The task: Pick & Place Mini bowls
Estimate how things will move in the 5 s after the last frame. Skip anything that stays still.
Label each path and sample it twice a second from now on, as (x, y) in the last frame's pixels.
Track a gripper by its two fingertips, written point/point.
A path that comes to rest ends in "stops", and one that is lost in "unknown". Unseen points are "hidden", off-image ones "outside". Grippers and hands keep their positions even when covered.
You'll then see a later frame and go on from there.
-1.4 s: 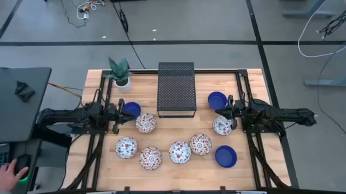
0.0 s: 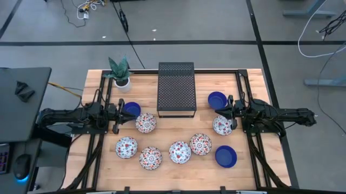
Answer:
red floral patterned mini bowl: (145, 123) (145, 123) (145, 123) (145, 123) (145, 123) (146, 121) (156, 119) (171, 78) (169, 64) (166, 66) (166, 68)
robot's left gripper: (136, 116)/(135, 118) (137, 114)/(137, 116) (144, 121)/(143, 124) (146, 130)/(144, 137) (147, 129)/(146, 134) (148, 131)/(148, 131) (156, 133)/(156, 134) (174, 85)/(174, 86) (172, 71)/(172, 71) (169, 74)/(169, 74) (170, 74)/(171, 77)

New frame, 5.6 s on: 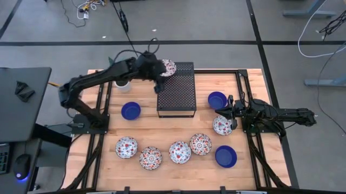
white mini bowl with red and blue flowers: (223, 125) (223, 125) (223, 125) (223, 125) (223, 125) (222, 125) (222, 125) (223, 124) (219, 124) (204, 111) (188, 84)
robot's left gripper: (166, 74)/(168, 80) (165, 106)/(166, 111) (161, 125)/(161, 129) (161, 117)/(162, 121) (159, 125)/(160, 129) (159, 123)/(160, 126) stops
robot's right gripper: (215, 111)/(215, 111) (215, 111)/(215, 111) (217, 109)/(217, 108) (222, 110)/(222, 109) (207, 131)/(207, 131) (217, 134)/(217, 132) (218, 133)/(219, 127) (220, 133)/(221, 127) (220, 133)/(220, 133) (205, 123)/(205, 123) (186, 92)/(186, 92)

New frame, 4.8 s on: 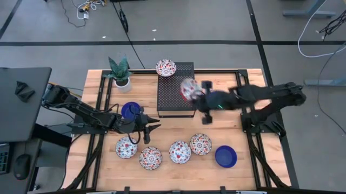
white mini bowl with red and blue flowers: (190, 89) (185, 75) (185, 76) (185, 76) (185, 78) stops
blue mini bowl: (226, 156) (226, 156) (226, 156) (226, 156) (226, 156) (226, 156) (226, 156) (226, 156) (226, 156) (219, 151) (208, 143)
robot's left gripper: (160, 121)/(161, 125) (160, 121)/(161, 125) (160, 121)/(161, 125) (160, 121)/(161, 125) (160, 122)/(161, 126) (160, 122)/(161, 126) (160, 128)/(161, 132) (163, 128)/(163, 132) stops
robot's right gripper: (191, 101)/(191, 101) (186, 86)/(186, 85) (186, 86)/(186, 85) (186, 87)/(186, 86) (186, 89)/(186, 83) (185, 100)/(186, 95) (195, 141)/(195, 138) (218, 168)/(218, 168) (227, 172)/(225, 165) (229, 166)/(229, 163) (228, 166)/(227, 166)

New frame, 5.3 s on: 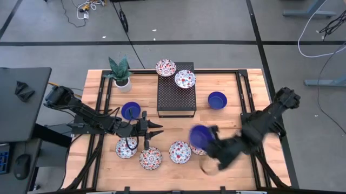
blue mini bowl: (201, 137) (175, 107) (171, 97) stops
red floral patterned mini bowl: (201, 144) (201, 144) (201, 144) (201, 144) (201, 144) (201, 144) (201, 144) (200, 143) (201, 143) (200, 144) (191, 143)
robot's left gripper: (163, 127)/(164, 131) (157, 127)/(158, 131) (157, 127)/(158, 131) (157, 127)/(158, 131) (157, 127)/(158, 131) (157, 128)/(158, 132) (158, 124)/(158, 128) (158, 124)/(159, 128) (160, 127)/(161, 131) (177, 138)/(177, 143) (186, 144)/(182, 152)
robot's right gripper: (202, 148)/(202, 148) (175, 115)/(175, 115) (173, 108)/(173, 107) (171, 107)/(171, 102) (173, 105)/(173, 98) (204, 121)/(204, 117) (206, 156)/(204, 151) (203, 158)/(200, 152) (204, 153)/(204, 152) (205, 154)/(204, 154) (198, 153)/(198, 152)

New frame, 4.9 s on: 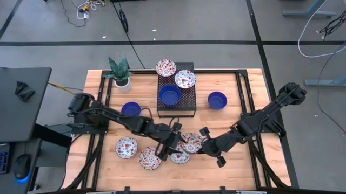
red floral patterned mini bowl: (191, 143) (190, 144) (189, 145) (188, 145) (178, 95) (168, 63) (166, 64) stops
robot's left gripper: (186, 143)/(182, 152) (186, 146)/(183, 151) (184, 150)/(183, 152) (181, 154)/(181, 155) (177, 116)/(177, 116) (168, 71)/(168, 71) stops

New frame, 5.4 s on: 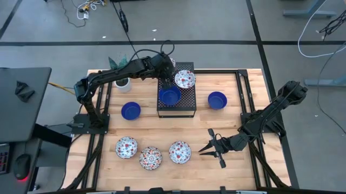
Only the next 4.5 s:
robot's left gripper: (169, 72)/(169, 73) (169, 72)/(169, 73) (169, 74)/(170, 75) (169, 74)/(169, 75) (168, 72)/(169, 76) (171, 72)/(171, 73) (171, 73)/(171, 73) (170, 71)/(170, 71) (161, 63)/(161, 63) (159, 65)/(159, 65)

